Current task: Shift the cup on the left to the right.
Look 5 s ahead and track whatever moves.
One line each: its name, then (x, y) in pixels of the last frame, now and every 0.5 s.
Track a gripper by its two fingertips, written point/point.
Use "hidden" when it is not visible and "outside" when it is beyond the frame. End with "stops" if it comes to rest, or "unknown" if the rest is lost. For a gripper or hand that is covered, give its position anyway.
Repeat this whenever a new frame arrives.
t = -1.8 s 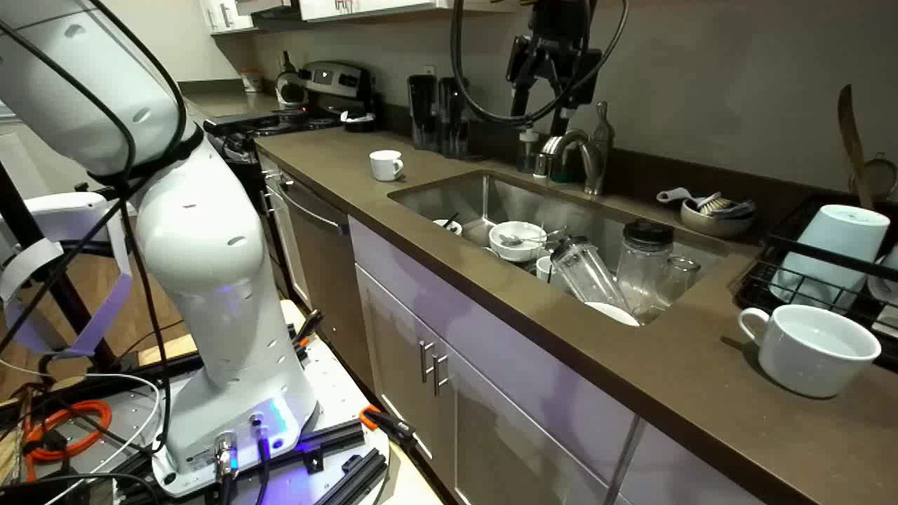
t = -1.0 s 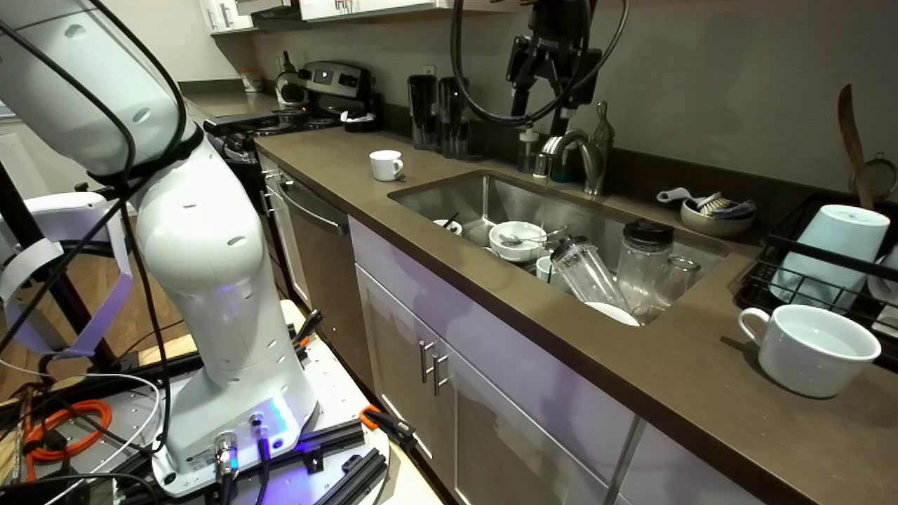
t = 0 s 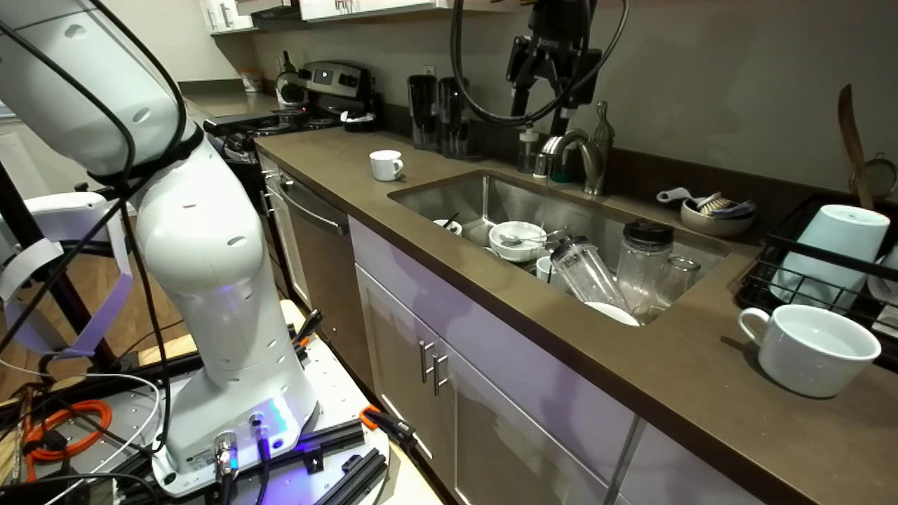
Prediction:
gripper: (556, 135)/(520, 119) (543, 134)/(506, 121) (510, 143)/(468, 133) (474, 158)/(433, 153) (457, 161)/(416, 158) (441, 158)/(401, 157) (432, 167)/(395, 170) (443, 170)/(410, 176) (436, 170)/(405, 176) (435, 172)/(404, 177) (430, 177)/(400, 184)

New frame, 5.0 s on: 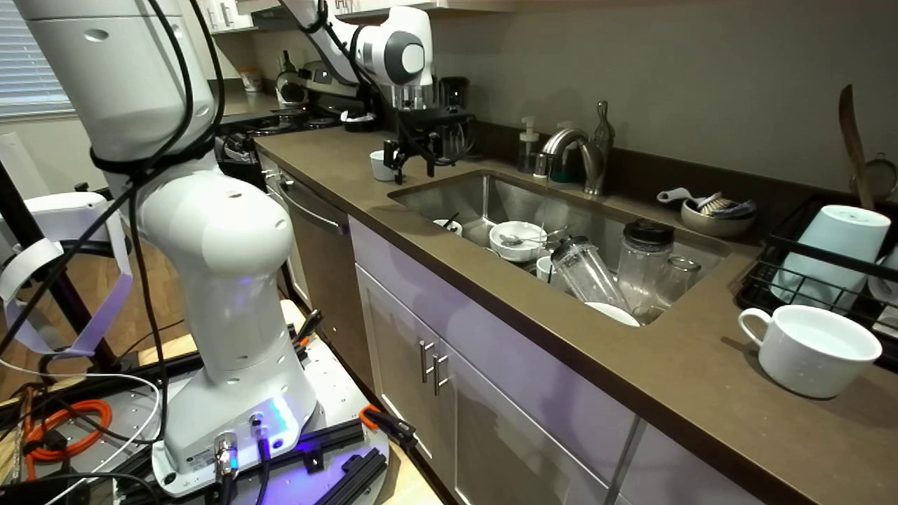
gripper: (430, 177)/(400, 184) (428, 176)/(401, 183) (425, 176)/(398, 183) (418, 175)/(393, 182) (425, 178)/(402, 187) (420, 173)/(398, 180) (411, 173)/(395, 177) stops

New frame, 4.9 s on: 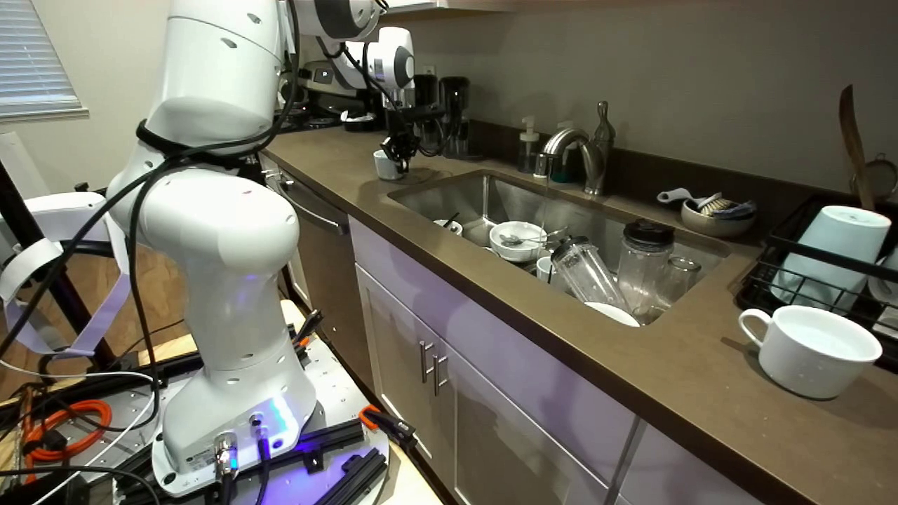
small white cup: (389, 164) (389, 164) (389, 164) (388, 164) (387, 164) (388, 163) (398, 152) (431, 154) (449, 164) (457, 181) (476, 191)
gripper: (406, 172)/(402, 173) (412, 169)/(398, 173) (414, 164)/(392, 170) (408, 168)/(395, 172) (403, 170)/(399, 171) (402, 170)/(398, 171) (413, 156)/(408, 157) (447, 158)/(442, 159) (459, 172)/(452, 173) (457, 194)/(451, 194) (475, 204)/(469, 204)

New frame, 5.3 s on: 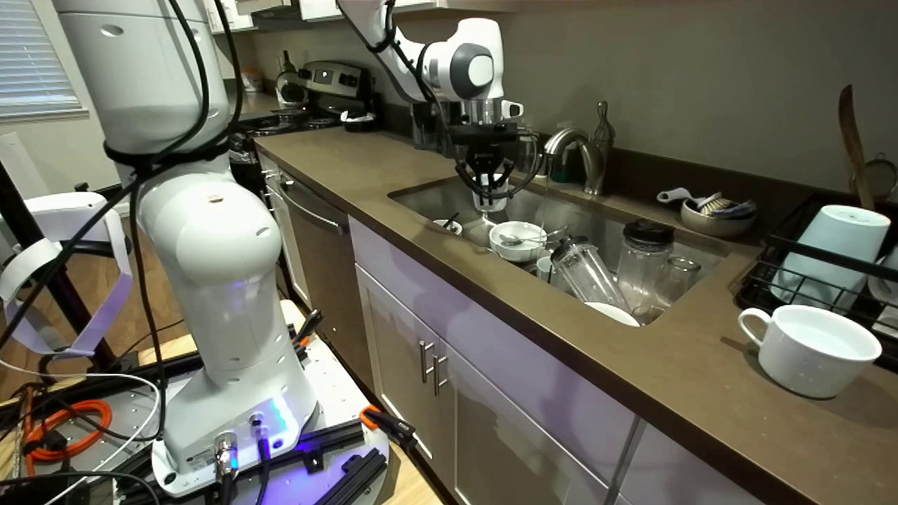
small white cup: (490, 192) (510, 194) (529, 197) (536, 199) stops
gripper: (490, 204)/(484, 204) (516, 206)/(510, 206) (530, 209)/(523, 209) (537, 212)/(530, 212) stops

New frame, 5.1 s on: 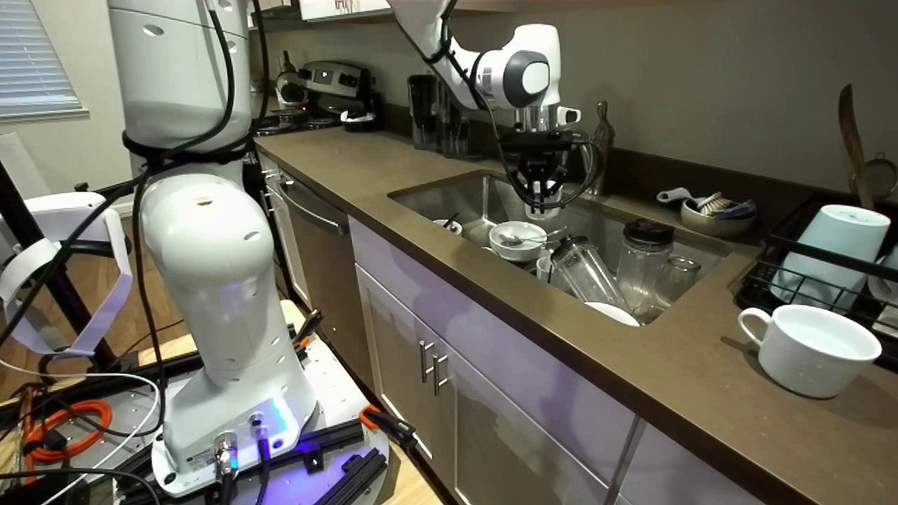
small white cup: (542, 199) (542, 199) (542, 199) (541, 200) (541, 207) (548, 215) (580, 219) (613, 222) (654, 229) (686, 246) (695, 257)
gripper: (542, 212)/(535, 212) (542, 212)/(535, 212) (542, 212)/(535, 212) (542, 212)/(535, 212) (538, 221)/(531, 220) (546, 227)/(538, 226) (576, 227)/(568, 225) (593, 229)/(586, 227) (627, 237)/(621, 235) (653, 251)/(648, 249) (658, 260)/(655, 257)

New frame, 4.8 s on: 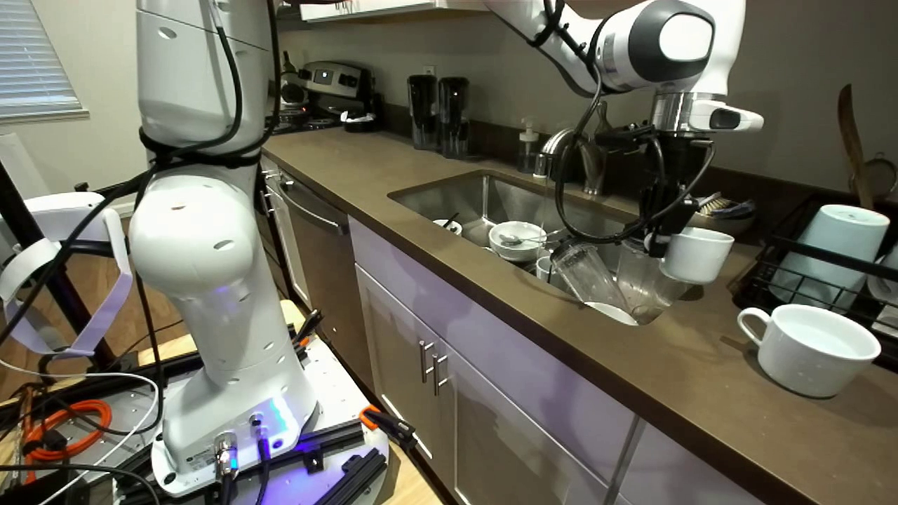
small white cup: (695, 255) (695, 259) (702, 264) (710, 284) (719, 295) (729, 302) (738, 309) stops
gripper: (656, 257)/(652, 254) (655, 259)/(652, 256) (659, 261)/(658, 258) (663, 278)/(663, 274) (671, 293)/(672, 288) (676, 296)/(677, 291) (686, 302)/(687, 298) stops

